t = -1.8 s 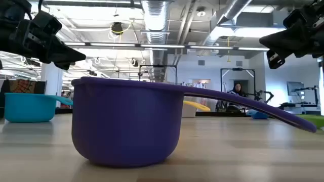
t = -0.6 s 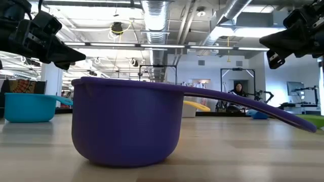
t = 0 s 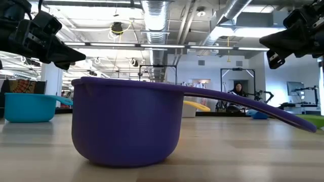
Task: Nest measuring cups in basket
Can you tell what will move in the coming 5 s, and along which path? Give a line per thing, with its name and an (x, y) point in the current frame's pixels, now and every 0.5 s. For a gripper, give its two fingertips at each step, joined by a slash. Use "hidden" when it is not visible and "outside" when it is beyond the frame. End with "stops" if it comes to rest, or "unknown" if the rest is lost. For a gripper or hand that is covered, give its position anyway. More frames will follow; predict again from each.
robot's left gripper: (84, 56)/(84, 56) (84, 56)/(84, 56) (84, 56)/(84, 56) (84, 56)/(84, 56) (84, 56)/(84, 56) (88, 57)/(88, 57) (88, 57)/(88, 57) (88, 57)/(88, 57) (86, 55)/(86, 55) (96, 61)/(98, 56) (81, 64)/(84, 59)
robot's right gripper: (262, 41)/(260, 43) (262, 41)/(260, 43) (262, 41)/(260, 43) (262, 41)/(260, 43) (262, 41)/(260, 43) (262, 41)/(260, 43) (262, 41)/(260, 43) (255, 36)/(254, 39) (252, 32)/(251, 35) (238, 36)/(238, 40) (214, 26)/(217, 32)

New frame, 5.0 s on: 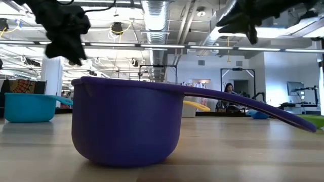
yellow measuring cup: (168, 108) (168, 108) (168, 108) (168, 108) (168, 108) (168, 108) (168, 108) (168, 108) (167, 108) (128, 82) (88, 69)
robot's left gripper: (81, 64)/(84, 59) (59, 71)/(63, 67) (56, 70)/(60, 65) (54, 66)/(56, 60) (50, 76)/(53, 72) (72, 75)/(76, 69) (128, 93)/(134, 86) (139, 103)/(147, 98) (144, 110)/(151, 107) (134, 95)/(134, 95) (57, 54)/(57, 54)
robot's right gripper: (214, 26)/(217, 32) (213, 66)/(218, 71) (186, 81)/(196, 88) (179, 83)/(191, 90) (177, 91)/(191, 99) (183, 93)/(196, 100) (223, 68)/(233, 73) (235, 63)/(243, 68) (241, 60)/(247, 64) (241, 61)/(245, 63) (239, 61)/(241, 62)

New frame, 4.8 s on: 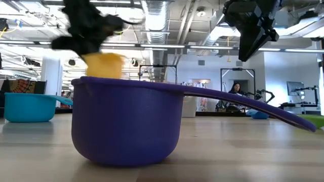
yellow measuring cup: (104, 66) (65, 74) (32, 85) (24, 102) stops
teal measuring cup: (32, 107) (32, 107) (30, 107) (25, 107) stops
robot's left gripper: (95, 71)/(95, 70) (34, 63)/(34, 63) (16, 84)/(18, 84) (3, 84)/(14, 84) outside outside outside/(1, 93) (14, 93)/(16, 92) (14, 88)/(16, 88) (48, 52)/(50, 51) (84, 43)/(85, 41)
robot's right gripper: (239, 60)/(242, 62) (233, 60)/(235, 61) (232, 61)/(234, 62) (232, 61)/(234, 62) (181, 58)/(183, 61) (113, 70)/(114, 71) (64, 93)/(65, 93) (57, 102)/(58, 103) (72, 103)/(74, 104) (107, 62)/(110, 65) (173, 35)/(175, 39)

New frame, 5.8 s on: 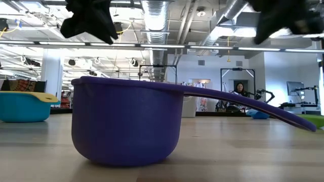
purple measuring cup: (139, 119) (139, 119) (139, 119) (139, 119) (138, 118) (133, 114) (131, 99) (130, 81) (106, 70) (79, 73) (53, 79)
robot's left gripper: (115, 42)/(118, 38) (135, 19)/(138, 9) (130, 34)/(133, 18) (134, 34)/(138, 16) (123, 51)/(125, 32) (119, 107)/(121, 99) (123, 106)/(123, 106) (129, 81)/(129, 81) (110, 81)/(110, 81) (75, 42)/(75, 42) (37, 70)/(37, 70)
robot's right gripper: (257, 42)/(257, 42) (323, 32)/outside outside outside outside outside outside outside outside outside (319, 1)/outside

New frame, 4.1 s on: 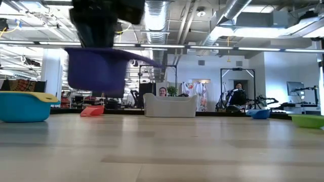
purple measuring cup: (100, 68) (74, 74) (48, 81) (27, 87) (26, 95) (25, 101) stops
robot's left gripper: (103, 70)/(103, 70) (64, 45)/(64, 45) (35, 75)/(35, 75) (34, 80)/(33, 80) (37, 80)/(36, 79) (67, 49)/(68, 43) (76, 37)/(76, 27) (129, 35)/(134, 22) (209, 34)/(221, 21) (250, 46)/(265, 33) (257, 57)/(272, 46)
robot's right gripper: outside outside (314, 3)/outside (294, 13)/(307, 19) (291, 15)/(303, 20) (287, 11)/(299, 18) (321, 12)/outside outside outside outside (297, 6)/(295, 20)

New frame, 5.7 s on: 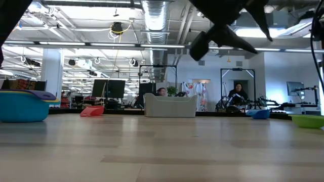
robot's left gripper: (260, 50)/(272, 40) (276, 70)/(290, 59) (290, 64)/(303, 54) (292, 55)/(306, 44) (297, 23)/(313, 11) (288, 10)/outside outside outside outside outside outside

